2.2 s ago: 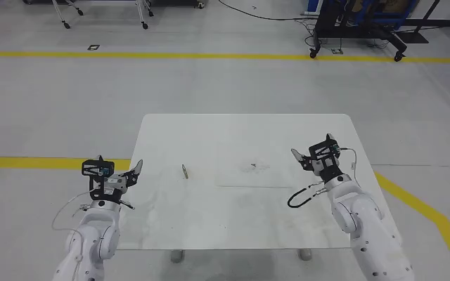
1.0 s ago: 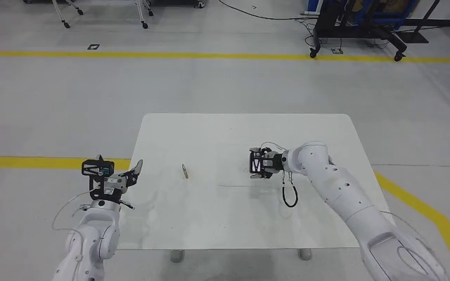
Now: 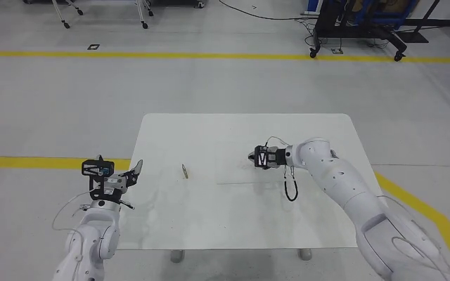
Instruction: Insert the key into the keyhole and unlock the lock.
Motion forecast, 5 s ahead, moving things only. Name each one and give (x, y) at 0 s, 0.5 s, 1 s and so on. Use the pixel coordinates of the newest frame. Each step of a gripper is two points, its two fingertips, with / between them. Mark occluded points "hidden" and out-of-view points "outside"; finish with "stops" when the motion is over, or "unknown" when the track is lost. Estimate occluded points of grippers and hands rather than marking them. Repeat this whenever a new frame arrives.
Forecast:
small silver key: (250, 159) (255, 157) (253, 157) (249, 157) (238, 155) (226, 157) (221, 160) (220, 160) (219, 159) stops
robot's left gripper: (103, 156)/(147, 161) (103, 156)/(147, 161) (104, 159)/(148, 164) (130, 175)/(162, 180) (190, 172)/(193, 177) (208, 161)/(208, 163) (216, 159)/(217, 160) (222, 162)/(223, 162) (220, 158)/(221, 159) (219, 157)/(220, 157) (215, 156)/(215, 156)
robot's right gripper: (249, 159)/(249, 159) (254, 155)/(254, 155) (251, 159)/(251, 158) (254, 155)/(254, 155) (240, 153)/(240, 153) (227, 152)/(227, 152) (223, 157)/(223, 157) (221, 156)/(221, 156) (221, 156)/(221, 156) (221, 156)/(221, 156) (228, 156)/(221, 158)

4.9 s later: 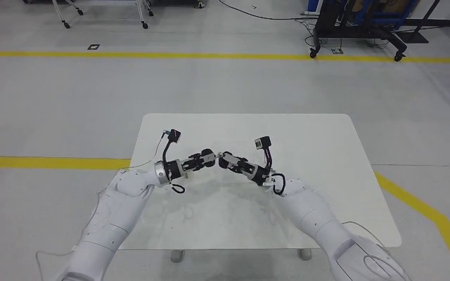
small silver key: (217, 155) (217, 173) (218, 182) (219, 185) (220, 186) (227, 177) (238, 163) stops
robot's left gripper: (217, 155)/(217, 155) (213, 173)/(213, 173) (217, 182)/(217, 182) (219, 184)/(219, 184) (220, 185)/(220, 185) (215, 175)/(219, 177) (187, 165)/(206, 175) (176, 162)/(204, 170) (184, 161)/(198, 165) (185, 165)/(194, 167) (188, 165)/(189, 166)
robot's right gripper: (226, 155)/(220, 157) (230, 171)/(228, 167) (225, 181)/(224, 180) (221, 185)/(221, 184) (219, 186)/(219, 186) (226, 178)/(225, 178) (240, 162)/(240, 162) stops

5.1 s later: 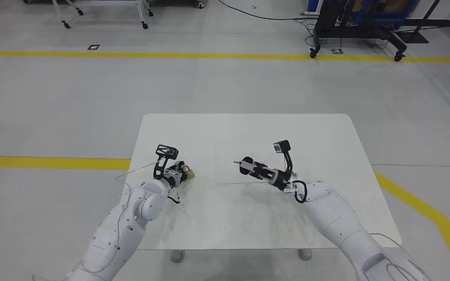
small silver key: (238, 162) (238, 162) (242, 156) (245, 151) (246, 154) (239, 159) (227, 166) (227, 162) (223, 161) stops
brass padlock: (188, 173) (192, 167) (199, 167) (208, 167) (211, 167) (212, 162) (211, 156) (212, 156) (212, 156) (210, 156) (208, 154)
robot's left gripper: (187, 165)/(188, 165) (192, 162)/(192, 162) (203, 161)/(204, 161) (209, 165)/(209, 165) (213, 163)/(213, 163) (214, 157)/(214, 157) (211, 152)/(211, 152) (213, 151)/(213, 151) (213, 152)/(213, 152) (212, 151)/(212, 150) (210, 147)/(210, 147)
robot's right gripper: (240, 162)/(240, 162) (240, 162)/(240, 162) (245, 153)/(245, 153) (246, 150)/(246, 150) (249, 154)/(249, 154) (236, 162)/(236, 162) (228, 166)/(228, 166) (229, 163)/(229, 163) (224, 162)/(224, 162) stops

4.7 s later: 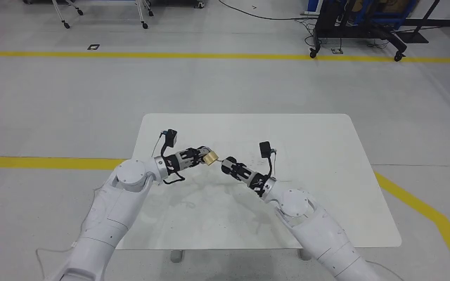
small silver key: (221, 161) (220, 160) (216, 162) (209, 170) (206, 171) (217, 161) (230, 152) (238, 150) (239, 160) stops
brass padlock: (209, 156) (208, 154) (209, 154) (207, 154) (207, 156) (205, 153) (206, 144) (218, 151) (223, 153) (226, 152) (229, 152)
robot's left gripper: (211, 150)/(211, 150) (211, 148)/(211, 148) (212, 148)/(212, 147) (207, 143)/(207, 143) (212, 151)/(212, 150) (207, 144)/(207, 144) (207, 133)/(207, 133) (218, 140)/(218, 140) (227, 147)/(227, 147) (229, 146)/(229, 146) (231, 148)/(231, 148)
robot's right gripper: (222, 161)/(222, 161) (221, 160)/(221, 161) (219, 159)/(219, 159) (216, 162)/(216, 162) (207, 170)/(207, 170) (225, 155)/(225, 155) (230, 153)/(230, 153) (242, 149)/(242, 149) (239, 161)/(239, 161) stops

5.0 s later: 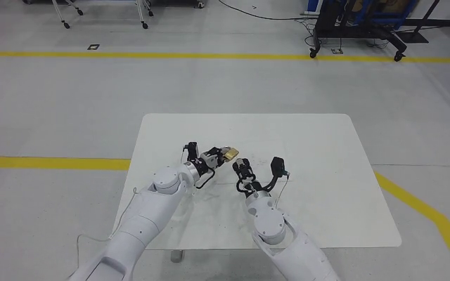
robot's right gripper: (238, 158)/(238, 158) (236, 158)/(237, 159) (238, 156)/(239, 159) (239, 156)/(242, 161) (239, 158)/(240, 159) (235, 150)/(241, 171) (236, 156)/(227, 178) (228, 162)/(227, 166) (233, 158)/(229, 166) (233, 159)/(233, 159) (237, 153)/(232, 164)

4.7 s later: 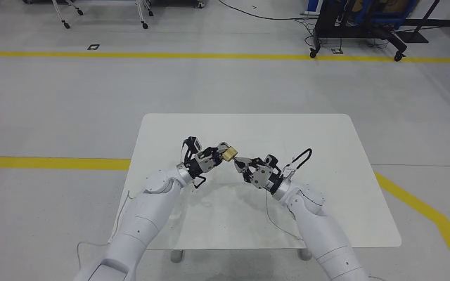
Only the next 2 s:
small silver key: (234, 158) (236, 165) (238, 172) stops
brass padlock: (229, 152) (231, 158) (234, 164) stops
robot's left gripper: (231, 144)/(231, 144) (227, 143)/(227, 143) (234, 159)/(238, 155) (222, 159)/(238, 143) (186, 135)/(217, 130)
robot's right gripper: (235, 157)/(235, 158) (257, 146)/(243, 169) (277, 149)/(255, 176) (277, 149)/(255, 176) (342, 144)/(300, 156)

